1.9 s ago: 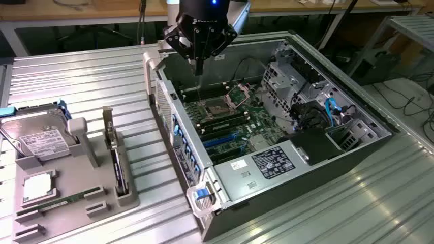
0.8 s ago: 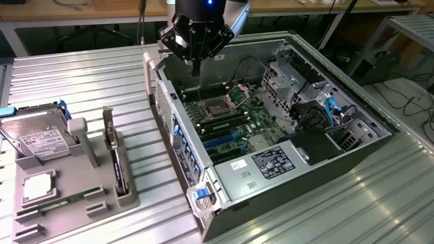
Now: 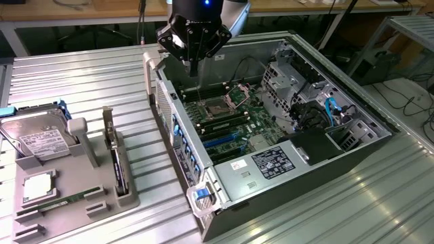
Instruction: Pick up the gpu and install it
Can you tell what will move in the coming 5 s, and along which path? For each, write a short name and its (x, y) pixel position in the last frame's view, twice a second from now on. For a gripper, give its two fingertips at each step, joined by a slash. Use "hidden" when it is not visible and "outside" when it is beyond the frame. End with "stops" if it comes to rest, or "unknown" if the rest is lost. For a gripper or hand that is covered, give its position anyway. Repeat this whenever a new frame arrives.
gripper: (192, 73)/(192, 73) (191, 74)/(191, 74) (190, 74)/(190, 74) (189, 74)/(189, 75) (188, 75)/(188, 75) (187, 75)/(187, 75) (186, 75)/(186, 75) stops

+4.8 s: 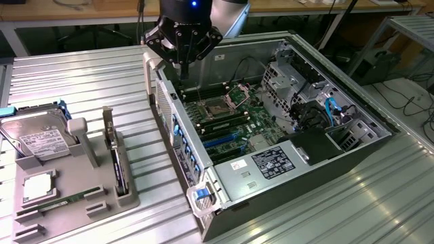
gripper: (184, 76)/(183, 76) (183, 76)/(183, 76) (182, 77)/(182, 77) (182, 77)/(182, 77) (182, 77)/(181, 77) (181, 77)/(181, 77) (181, 77)/(180, 78) (180, 78)/(179, 78) (178, 79)/(178, 79) (175, 80)/(175, 80) (172, 81)/(171, 81)

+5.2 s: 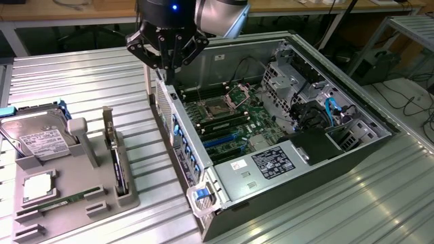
gripper: (171, 81)/(170, 81) (168, 83)/(168, 83) (167, 83)/(166, 83) (165, 84)/(164, 84) (163, 85)/(163, 85) (162, 85)/(161, 85) (159, 86)/(159, 86) (151, 90)/(151, 90) (150, 91)/(150, 91) (148, 91)/(148, 91) (146, 92)/(146, 92)

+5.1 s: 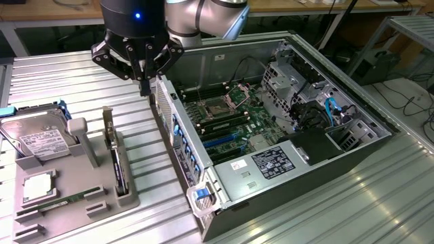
gripper: (146, 92)/(146, 92) (144, 94)/(143, 94) (142, 95)/(141, 95) (140, 97)/(140, 97) (139, 98)/(138, 98) (137, 100)/(137, 100) (136, 101)/(136, 101) (134, 103)/(134, 103) (133, 104)/(132, 104) (131, 106)/(131, 106) (129, 108)/(128, 108)

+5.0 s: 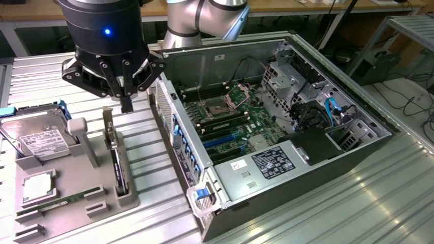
gripper: (129, 108)/(128, 108) (127, 110)/(126, 110) (125, 111)/(124, 111) (122, 113)/(122, 113) (120, 115)/(119, 115) (116, 116)/(115, 116) (112, 116)/(112, 116) (109, 113)/(108, 113) (103, 114)/(102, 114) stops

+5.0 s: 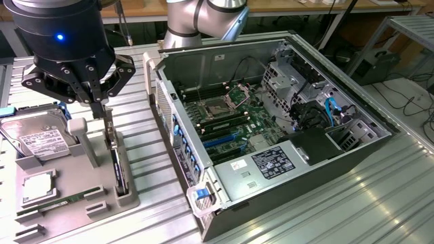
gripper: (101, 114)/(100, 114) (101, 114)/(100, 114) (101, 114)/(100, 114) (109, 112)/(92, 116) (117, 110)/(82, 116) (118, 114)/(84, 122) (119, 117)/(86, 124) (120, 119)/(87, 127) (120, 121)/(88, 129) (121, 123)/(88, 130) (121, 125)/(89, 133)

